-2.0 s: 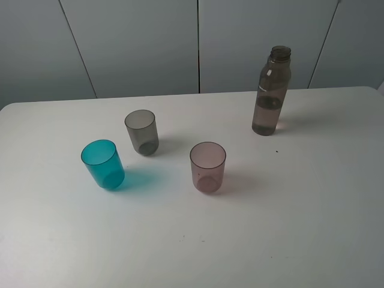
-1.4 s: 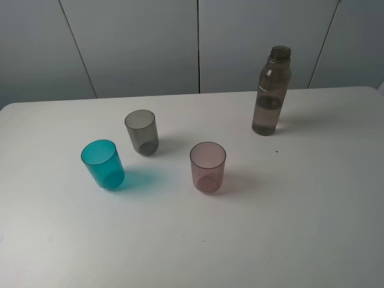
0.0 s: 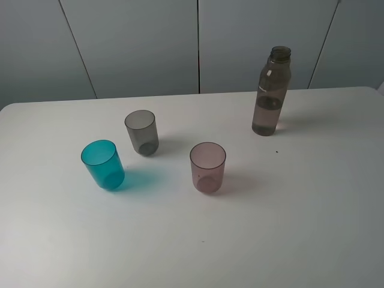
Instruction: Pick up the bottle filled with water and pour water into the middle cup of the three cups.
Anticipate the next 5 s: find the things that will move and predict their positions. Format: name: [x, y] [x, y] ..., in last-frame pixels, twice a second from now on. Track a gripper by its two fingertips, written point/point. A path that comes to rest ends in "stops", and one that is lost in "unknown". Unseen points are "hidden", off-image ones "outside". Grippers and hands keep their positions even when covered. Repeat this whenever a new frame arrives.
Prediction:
black robot gripper: outside [364, 37]/[369, 28] [280, 103]/[286, 94] [265, 122]/[273, 114] [255, 125]/[278, 118] [250, 119]/[279, 114] [247, 109]/[277, 103] [244, 101]/[276, 95] [243, 98]/[275, 93] stops

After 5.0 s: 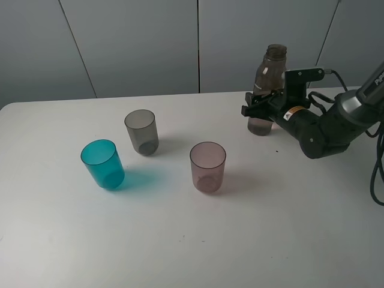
smoky transparent water bottle: [266, 91] [256, 73] [212, 60] [184, 66] [186, 76] [183, 81] [185, 83] [187, 82] [188, 81] [188, 81] [185, 76]
black robot gripper: [246, 98]/[274, 94] [235, 84]/[265, 78] [195, 74]/[221, 65] [177, 84]/[198, 64] [185, 94]/[195, 65] [184, 97]/[191, 67] [189, 98]/[188, 67] [192, 96]/[187, 66] [194, 94]/[186, 66] [195, 93]/[184, 66] [192, 88]/[179, 63]

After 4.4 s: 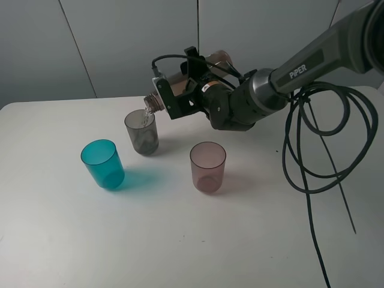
smoky transparent water bottle: [188, 81] [185, 77] [182, 73] [177, 70] [173, 69] [173, 70] [180, 72] [200, 61] [233, 64] [243, 85] [241, 92]
black robot gripper: [196, 94]/[184, 66] [193, 89]/[180, 63] [190, 84]/[175, 60] [184, 81]/[169, 58] [181, 80]/[164, 58] [181, 81]/[166, 58] [182, 87]/[183, 58] [189, 78]/[212, 60] [212, 78]/[241, 67] [221, 94]/[250, 87] [219, 101]/[247, 94]

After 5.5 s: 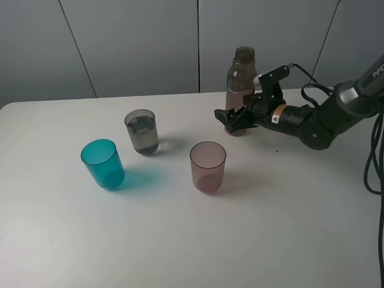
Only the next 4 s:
black robot gripper: [215, 113]/[246, 98] [235, 125]/[251, 119] [296, 63]/[301, 55] [361, 92]/[366, 86] outside outside outside outside outside

